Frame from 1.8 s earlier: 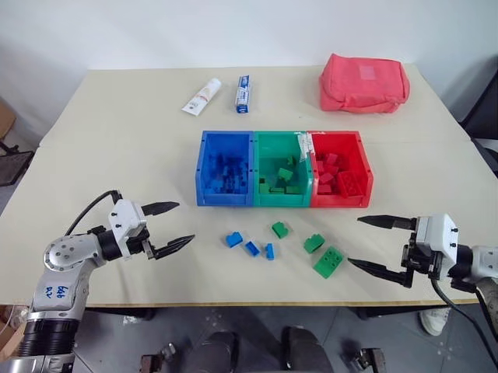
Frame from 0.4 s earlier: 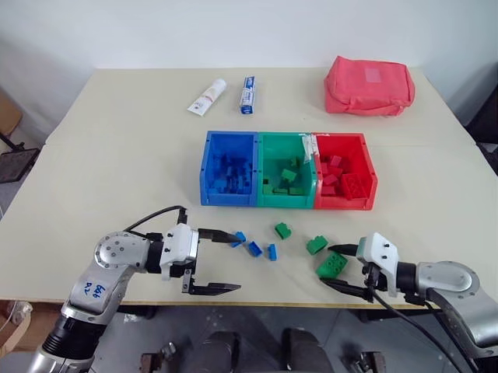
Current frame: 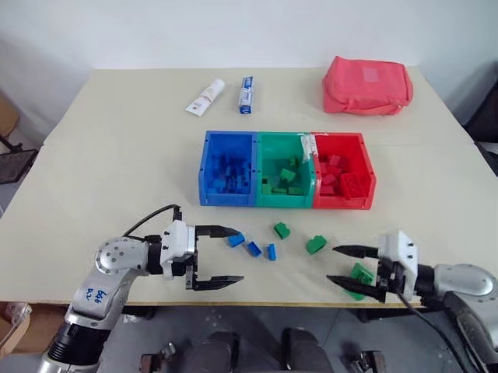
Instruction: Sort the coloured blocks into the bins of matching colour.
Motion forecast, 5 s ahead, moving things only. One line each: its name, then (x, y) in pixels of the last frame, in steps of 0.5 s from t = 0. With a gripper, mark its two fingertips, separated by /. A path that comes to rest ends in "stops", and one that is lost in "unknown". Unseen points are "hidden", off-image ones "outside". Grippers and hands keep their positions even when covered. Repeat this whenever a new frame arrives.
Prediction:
large green block: (359, 281) (363, 286) (359, 282) (357, 281) (359, 283) (356, 289) (313, 150) (296, 167) (281, 176) stops
small green block: (316, 245) (321, 247) (317, 244) (315, 244) (317, 245) (317, 245) (313, 243) (315, 244) (311, 237) (300, 203) (290, 169)
left gripper: (240, 232)/(244, 277) (216, 216)/(230, 253) (261, 235)/(262, 282) (264, 241)/(262, 286) (258, 243)/(259, 289) (258, 242)/(260, 288) (214, 201)/(232, 234) (222, 210)/(234, 247) (231, 214)/(238, 253) (218, 215)/(228, 252) (206, 216)/(218, 252)
right gripper: (332, 249)/(326, 277) (331, 173)/(315, 195) (399, 239)/(384, 272) (386, 260)/(380, 301) (347, 264)/(362, 306) (352, 278)/(361, 298) (319, 152)/(307, 167) (345, 184)/(331, 211) (371, 217)/(358, 249) (338, 188)/(323, 214) (306, 160)/(289, 180)

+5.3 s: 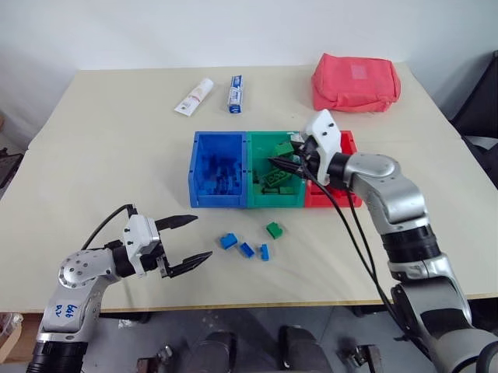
small green block: (284, 149) (280, 162) (275, 161) (279, 161) stops
large red block: hidden (342, 187) (329, 224) hidden (321, 222) (321, 222) (320, 221) (330, 177) (333, 158) (336, 161) (336, 161)
left gripper: (198, 217)/(212, 252) (195, 215)/(208, 251) (210, 223)/(217, 262) (211, 226)/(219, 265) (224, 216)/(234, 255) (237, 217)/(243, 257) (230, 218)/(237, 259) (229, 197)/(242, 232) (224, 197)/(240, 234) (209, 208)/(218, 246) (203, 221)/(210, 259)
right gripper: (286, 142)/(268, 159) (321, 169)/(303, 197) (329, 207)/(317, 238) (287, 210)/(275, 239) (333, 210)/(312, 232) (342, 221)/(317, 240) (328, 220)/(307, 229) (345, 181)/(324, 191) (346, 143)/(328, 152) (351, 195)/(338, 230) (301, 213)/(292, 246)

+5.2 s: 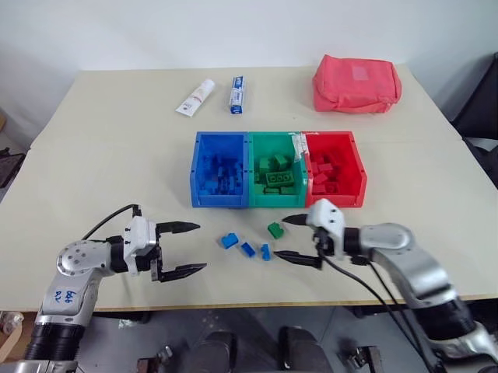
small green block: (275, 231) (277, 230) (278, 193) (275, 174) (272, 183) (273, 189) stops
narrow blue block: (265, 252) (272, 250) (275, 250) (275, 250) (276, 250) (278, 249) (278, 246) (280, 223) (241, 182) (223, 168) (222, 169)
left gripper: (201, 226)/(207, 264) (203, 226)/(211, 264) (202, 211)/(216, 246) (203, 201)/(219, 234) (216, 214)/(222, 252) (249, 228)/(247, 266) (264, 235)/(262, 256) (279, 220)/(278, 227) (234, 171)/(245, 179) (186, 164)/(200, 183) (195, 201)/(197, 234)
right gripper: (281, 220)/(273, 253) (273, 220)/(267, 241) (280, 182)/(271, 195) (291, 154)/(279, 170) (323, 196)/(314, 226) (346, 222)/(337, 261) (350, 226)/(339, 265) (351, 218)/(336, 256) (334, 204)/(317, 241) (325, 205)/(311, 243) (331, 219)/(321, 258)

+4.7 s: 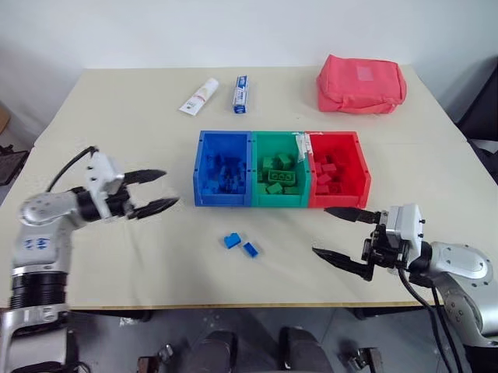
wide blue block: (232, 240) (234, 240) (233, 240) (230, 241) (227, 242) (225, 243) (228, 242) (228, 243) (233, 246) (226, 185) (223, 170)
narrow blue block: (251, 249) (252, 249) (252, 249) (249, 215) (235, 175) (225, 169) stops
left gripper: (167, 173)/(179, 199) (213, 220)/(209, 258) (259, 233)/(251, 263) (252, 207)/(252, 223) (226, 168)/(238, 182) (192, 160)/(210, 184) (159, 212)/(170, 245) (221, 232)/(229, 263) (231, 242)/(233, 253) (222, 181)/(230, 190) (216, 154)/(232, 166)
right gripper: (324, 209)/(312, 248) (336, 225)/(328, 265) (344, 237)/(333, 277) (345, 218)/(329, 256) (344, 198)/(322, 235) (335, 196)/(317, 235) (325, 207)/(316, 248) (323, 216)/(316, 256) (327, 226)/(318, 266) (336, 201)/(317, 238) (340, 193)/(317, 229)

